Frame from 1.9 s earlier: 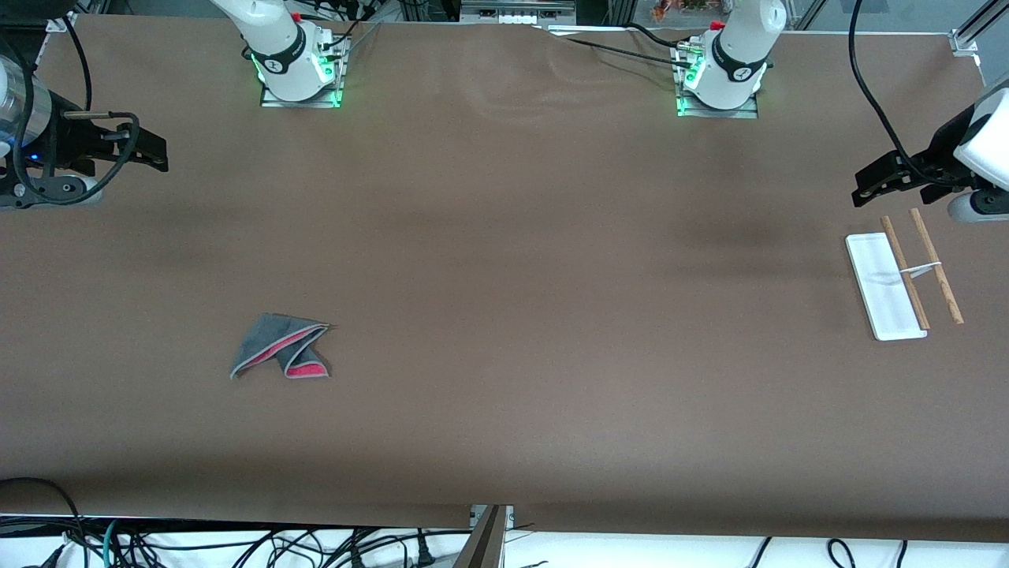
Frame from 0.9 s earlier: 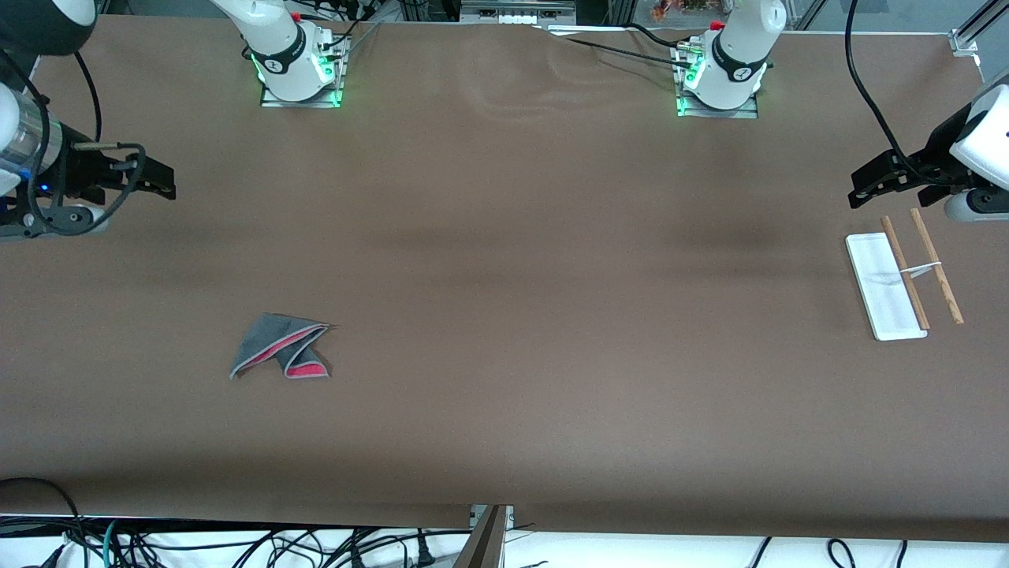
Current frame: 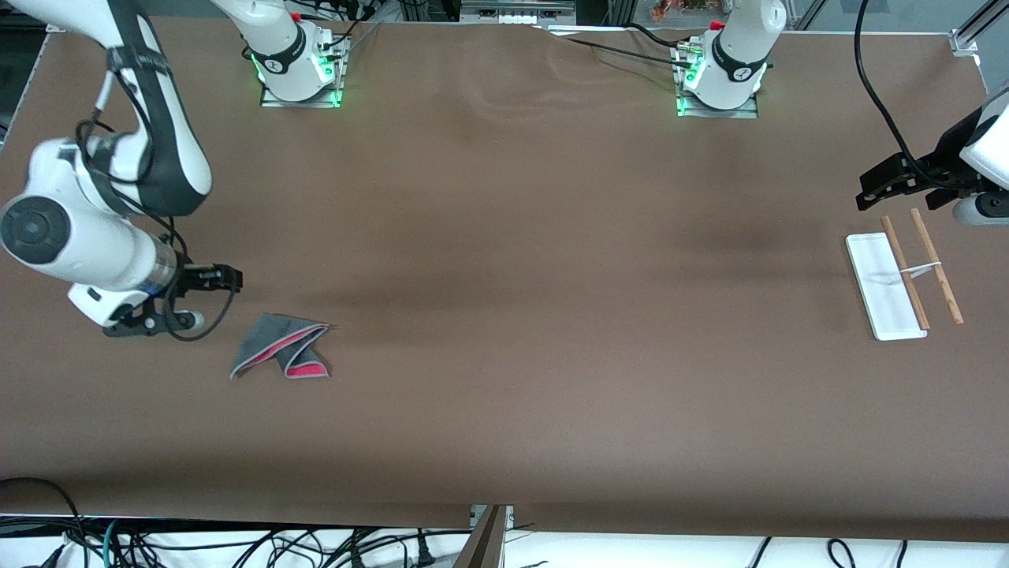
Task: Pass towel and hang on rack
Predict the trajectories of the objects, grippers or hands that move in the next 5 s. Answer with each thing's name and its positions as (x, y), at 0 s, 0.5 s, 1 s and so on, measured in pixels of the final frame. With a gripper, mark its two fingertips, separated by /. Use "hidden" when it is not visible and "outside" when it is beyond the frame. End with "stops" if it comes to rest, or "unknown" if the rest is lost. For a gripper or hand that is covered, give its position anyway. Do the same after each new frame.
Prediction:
grey and pink towel: (284, 346) (284, 346) (284, 346) (284, 346) (284, 346) (284, 346) (284, 346) (290, 350) (298, 355) (320, 351) (402, 306)
robot's right gripper: (184, 293)/(234, 289) (211, 341)/(259, 334) (273, 363)/(318, 351) (300, 370)/(342, 356) (299, 371)/(341, 356) (302, 373)/(343, 359) (311, 372)/(336, 364) (311, 372)/(334, 364) (322, 369)/(323, 368) (341, 360)/(342, 360) (375, 292)/(376, 292)

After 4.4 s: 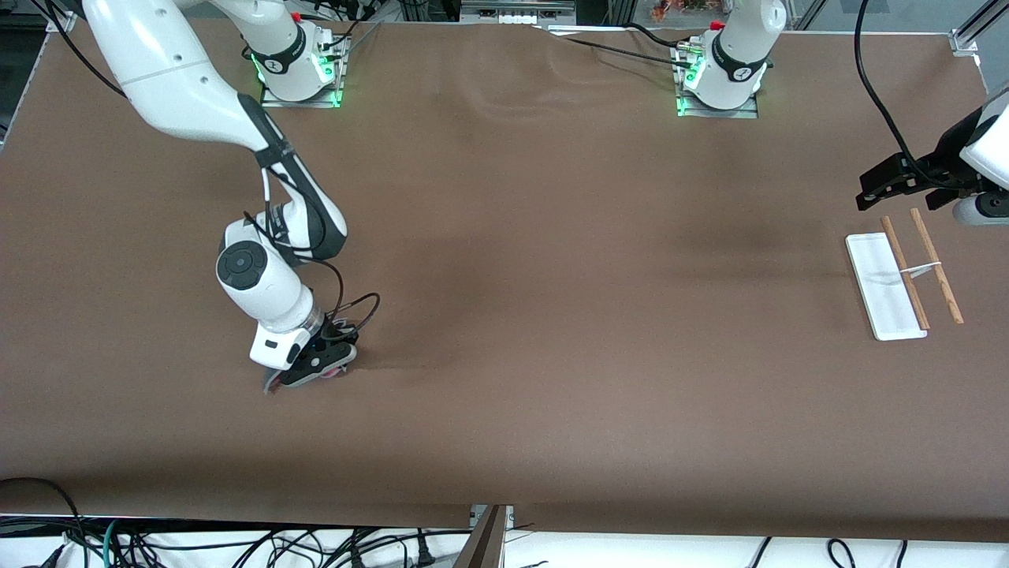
grey and pink towel: (304, 360) (386, 315) (449, 278) (495, 248) (534, 219) (558, 206) (571, 202) (579, 206) (586, 210) (592, 213) (594, 215)
robot's left gripper: (861, 203)/(926, 202) (861, 203)/(926, 202) (858, 203)/(923, 202) (861, 201)/(927, 202) (806, 228)/(864, 231) (782, 242)/(836, 252) (732, 246)/(772, 266) (693, 246)/(723, 277) (645, 237)/(669, 275) (620, 244)/(642, 284) (608, 244)/(630, 285)
robot's right gripper: (338, 364)/(339, 364) (361, 306)/(362, 305) (431, 257)/(432, 256) (496, 221)/(497, 221) (551, 186)/(552, 186) (573, 170)/(574, 170) (595, 170)/(596, 169) (612, 172)/(612, 171) (617, 177)/(617, 177) stops

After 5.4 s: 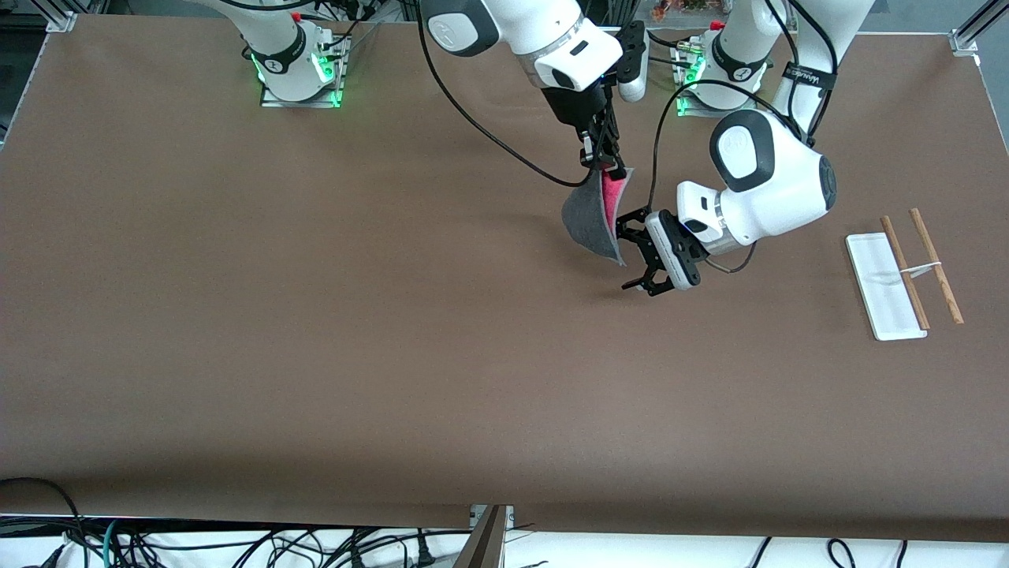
grey and pink towel: (594, 215) (594, 215) (594, 217) (597, 222) (614, 294) (666, 288) (759, 280) (838, 266) (876, 269) (901, 275) (913, 271)
robot's left gripper: (603, 245)/(623, 285) (603, 247)/(618, 285) (606, 265)/(608, 270) (611, 267)/(611, 267) (629, 273)/(629, 274) (700, 279)/(701, 280) (802, 260)/(803, 261) (903, 242)/(903, 243) (948, 256)/(948, 257) (971, 258)/(972, 259) (1001, 256)/(1002, 257)
robot's right gripper: (620, 178)/(620, 178) (620, 179)/(620, 178) (620, 179)/(620, 178) (621, 180)/(621, 180) (618, 191)/(622, 169) (586, 221)/(607, 172) (487, 295)/(528, 244) (374, 337)/(422, 307) (239, 323)/(287, 308) (94, 249)/(152, 244) (56, 187)/(121, 185)

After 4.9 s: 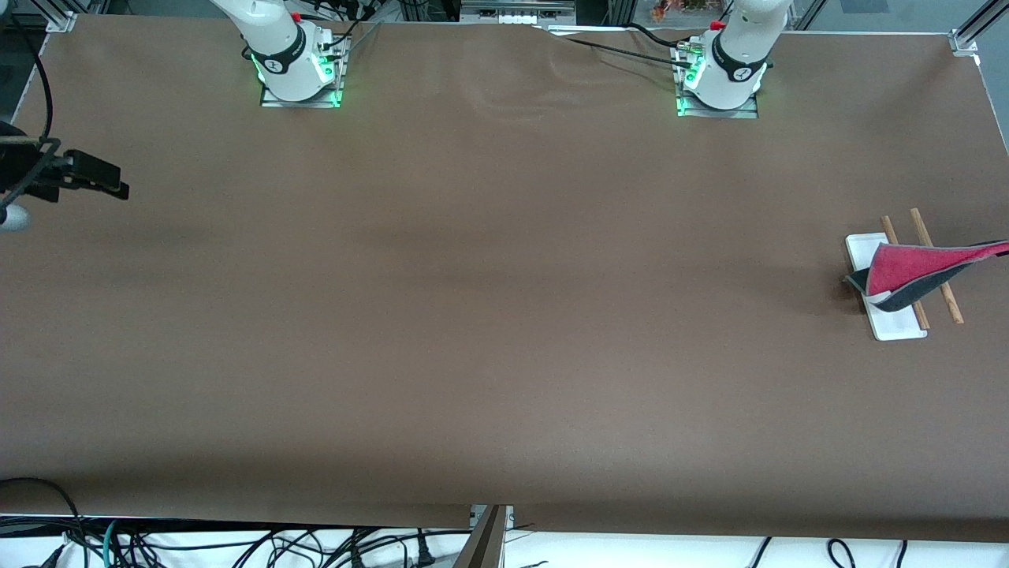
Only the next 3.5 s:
robot's left gripper: (998, 254)/(998, 255) (1007, 255)/(1007, 256) outside outside outside outside outside (951, 188)/outside
robot's right gripper: (60, 197)/(124, 195) (55, 172)/(120, 170) (80, 166)/(143, 170) (83, 167)/(146, 171) stops

